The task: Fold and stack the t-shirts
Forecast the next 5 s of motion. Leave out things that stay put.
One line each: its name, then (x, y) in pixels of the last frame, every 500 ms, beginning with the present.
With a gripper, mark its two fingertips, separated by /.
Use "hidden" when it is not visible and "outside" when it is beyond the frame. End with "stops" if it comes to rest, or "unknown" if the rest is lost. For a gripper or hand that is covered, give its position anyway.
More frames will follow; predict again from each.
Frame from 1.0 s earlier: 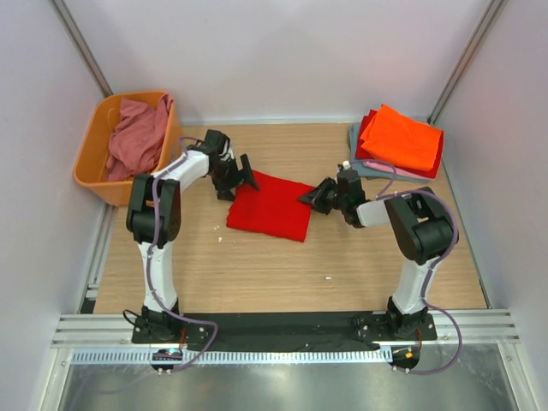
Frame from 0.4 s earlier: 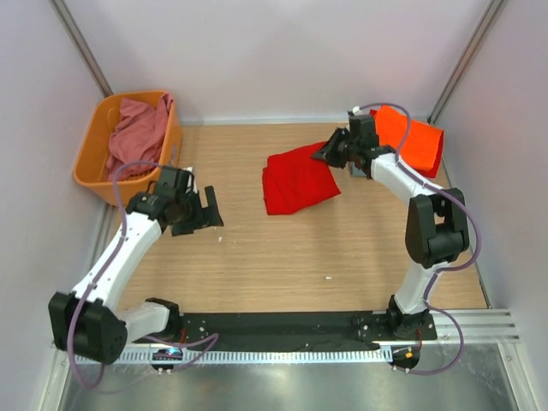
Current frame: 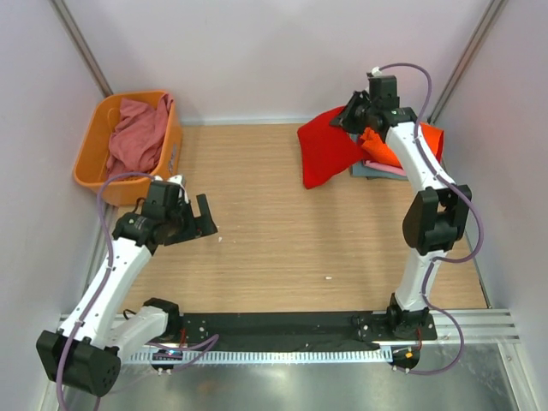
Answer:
folded red t-shirt: (330, 147) (349, 120) (394, 117) (401, 119) (404, 124) (406, 131) (405, 139) (408, 142) (408, 142) (407, 141) (398, 136)
robot's right gripper: (332, 124)/(332, 125) (356, 93)/(357, 93) (411, 88)/(411, 89) (405, 102)/(405, 103) (380, 78)/(381, 79) (428, 122)/(428, 123) (427, 123)/(432, 134) (433, 144)/(447, 159) (465, 109)/(480, 124) (414, 127)/(421, 134) (393, 123)/(401, 132)

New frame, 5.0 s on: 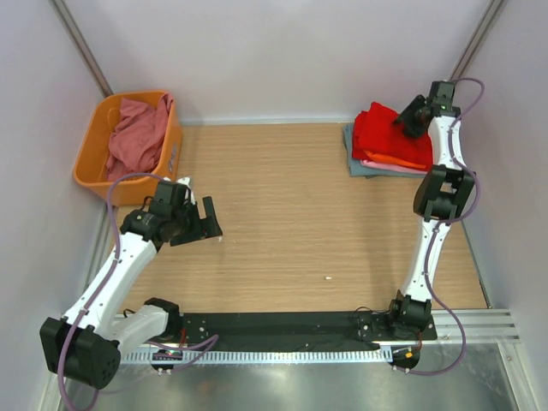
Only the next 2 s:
robot's left gripper: (194, 239)/(221, 232) (193, 238)/(221, 232) (192, 238)/(220, 231) (188, 236)/(216, 229) (157, 225)/(187, 218)
robot's right gripper: (392, 123)/(402, 132) (441, 78)/(462, 97) (381, 126)/(403, 141) (308, 213)/(331, 216) (294, 243)/(317, 244)

